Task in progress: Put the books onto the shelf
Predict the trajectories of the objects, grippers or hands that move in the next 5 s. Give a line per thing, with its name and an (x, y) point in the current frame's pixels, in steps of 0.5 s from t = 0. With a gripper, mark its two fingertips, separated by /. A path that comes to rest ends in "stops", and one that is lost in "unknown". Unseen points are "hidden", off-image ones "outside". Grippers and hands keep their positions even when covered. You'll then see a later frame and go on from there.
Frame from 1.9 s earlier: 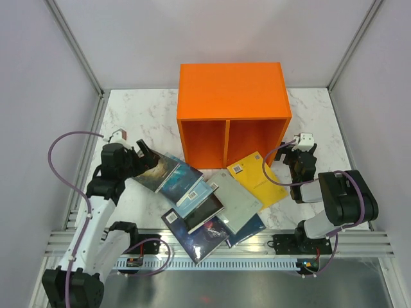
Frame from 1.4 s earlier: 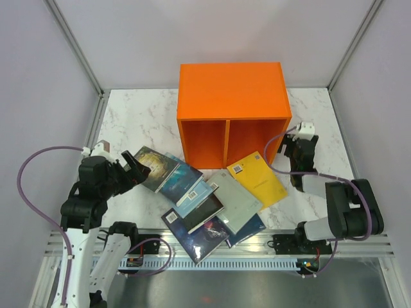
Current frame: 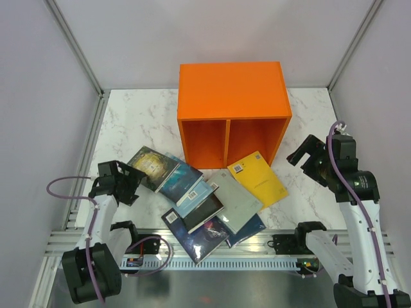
dark green book with gold cover art: (153, 169) (148, 164) (144, 159) (129, 114) (137, 36) (193, 62) (196, 81) (198, 84) stops
robot's left gripper: (137, 194)/(145, 175) (140, 182)/(141, 165) (136, 162)/(136, 161) (114, 114)/(114, 113) (115, 23)/(115, 22) (181, 54)/(181, 53) (181, 75)/(181, 73) (186, 77)/(187, 76) (178, 83)/(184, 68) (131, 138)/(139, 118) (147, 199)/(155, 179)
robot's right gripper: (289, 158)/(309, 172) (285, 161)/(306, 173) (285, 162)/(305, 173) (287, 156)/(308, 167) (287, 159)/(307, 171) (284, 163)/(304, 174) (283, 165)/(304, 175) (283, 167)/(304, 176) (283, 167)/(305, 177) (281, 169)/(303, 178) (279, 172)/(300, 181)

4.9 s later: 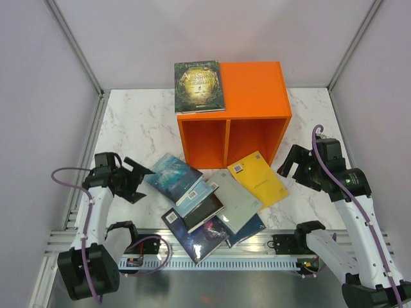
dark green book with gold cover art: (199, 87) (199, 87) (199, 87) (199, 87) (199, 87) (199, 87) (200, 87) (206, 87) stops
teal ocean book: (173, 178) (173, 178) (170, 171) (161, 163) (145, 150) (136, 112) (129, 87) (143, 133) (150, 155) stops
light blue book: (184, 189) (184, 189) (177, 187) (169, 184) (168, 184) (168, 184) (167, 185) (156, 192) (151, 195) stops
robot's left gripper: (145, 193)/(154, 173) (150, 199)/(155, 179) (151, 179)/(152, 161) (145, 158)/(145, 156) (126, 148)/(128, 144) (112, 105)/(114, 102) (102, 46)/(104, 44) (110, 33)/(111, 29) (137, 140)/(145, 121) (135, 181)/(141, 161) (135, 182)/(140, 163)
robot's right gripper: (279, 171)/(300, 180) (281, 177)/(303, 186) (282, 180)/(305, 188) (282, 179)/(305, 187) (282, 176)/(303, 186) (282, 175)/(303, 185) (282, 175)/(303, 185) (282, 175)/(304, 184) (280, 177)/(301, 186) (281, 180)/(303, 188) (281, 181)/(304, 189)

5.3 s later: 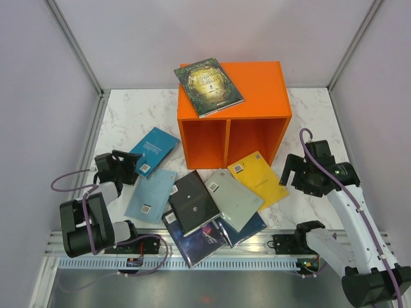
teal ocean book: (152, 153) (149, 140) (139, 121) (136, 92) (140, 119) (146, 202) (139, 202) stops
light blue book: (151, 195) (151, 195) (151, 195) (151, 195) (149, 195) (144, 195) stops
black book: (193, 203) (193, 203) (193, 203) (193, 203) (193, 202) (192, 200) (190, 200) (190, 200) (190, 199) (192, 198) (192, 177)
robot's left gripper: (138, 172)/(141, 156) (137, 153)/(137, 152) (123, 129)/(123, 127) (101, 83)/(101, 81) (89, 59)/(89, 59) (109, 97)/(108, 84) (135, 173)/(139, 159) (161, 194)/(168, 184) (168, 210)/(174, 202) (174, 208)/(180, 200) (162, 189)/(172, 178)
robot's right gripper: (281, 183)/(303, 191) (281, 184)/(303, 192) (273, 168)/(293, 178) (259, 102)/(265, 115) (191, 90)/(199, 106) (173, 102)/(186, 113) (190, 194)/(209, 192) (209, 189)/(228, 191) (194, 197)/(207, 199) (197, 211)/(199, 212) (202, 200)/(204, 200)

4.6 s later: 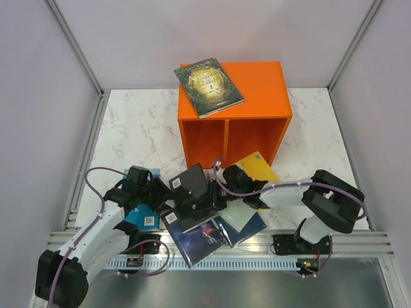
black book: (193, 197) (191, 169) (189, 150) (186, 138) (183, 136) (180, 132) (172, 132) (173, 136) (169, 145) (159, 154) (161, 132)
robot's left gripper: (172, 207)/(179, 198) (158, 187)/(168, 175) (152, 177)/(162, 166) (153, 147)/(151, 143) (152, 144)/(155, 138) (162, 153)/(169, 147) (170, 135)/(169, 135) (169, 138)/(169, 136) (167, 146)/(168, 144) (157, 155)/(158, 154) (159, 141)/(161, 139)
robot's right gripper: (197, 209)/(199, 210) (197, 187)/(200, 187) (194, 168)/(196, 168) (192, 161)/(194, 161) (189, 154)/(191, 154) (188, 153)/(190, 154) (180, 153)/(180, 153) (210, 101)/(220, 105) (250, 81)/(250, 81) (247, 87)/(247, 87) (237, 97)/(237, 97)

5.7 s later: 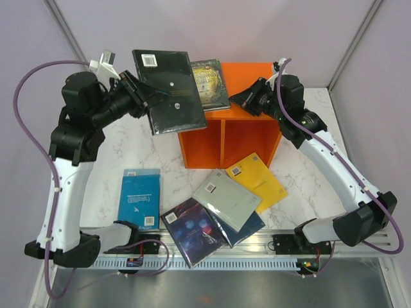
black book: (170, 92) (183, 59) (195, 73) (195, 79) stops
robot's left gripper: (167, 95)/(169, 92) (180, 62)/(181, 59) (192, 76)/(193, 73) (189, 86)/(195, 72) (179, 80)/(192, 66) (148, 89)/(169, 78) (127, 110)/(149, 98) (154, 191)/(171, 179) (172, 207)/(189, 197) (190, 213)/(208, 204) (197, 213)/(215, 203)
robot's right gripper: (230, 99)/(230, 99) (227, 101)/(227, 101) (224, 103)/(224, 103) (224, 103)/(224, 103) (225, 103)/(225, 103) (226, 102)/(226, 102) (237, 134)/(237, 134) (240, 152)/(248, 152) (236, 183)/(244, 183) (242, 194)/(249, 195) (248, 184)/(253, 186)

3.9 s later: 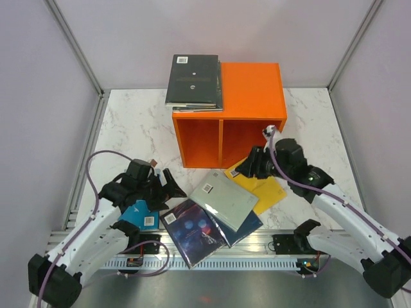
pale grey-green book: (224, 200) (223, 201) (222, 203) (220, 205) (222, 204) (222, 203) (221, 201) (219, 199) (207, 160) (176, 75) (186, 55)
purple galaxy book: (194, 232) (194, 232) (194, 232) (193, 232) (193, 232) (191, 232) (188, 233) (186, 233) stops
navy blue book: (232, 217) (232, 217) (232, 217) (232, 217) (231, 217) (229, 216) (226, 215) (223, 214) stops
robot's left gripper: (169, 206)/(185, 195) (188, 214)/(206, 206) (197, 213)/(214, 203) (199, 214)/(215, 202) (206, 213)/(221, 202) (203, 209)/(219, 199) (205, 203)/(219, 195) (221, 203)/(224, 201) (208, 193)/(211, 192) (187, 88)/(190, 87) (199, 58)/(201, 55)
robot's right gripper: (236, 169)/(245, 169) (243, 194)/(250, 195) (249, 185)/(255, 186) (243, 201)/(246, 201) (242, 201)/(245, 202) (240, 204)/(243, 204) (238, 207)/(241, 207) (237, 207)/(239, 208) (236, 202)/(238, 202) (235, 199)/(237, 199) (238, 197)/(239, 198)

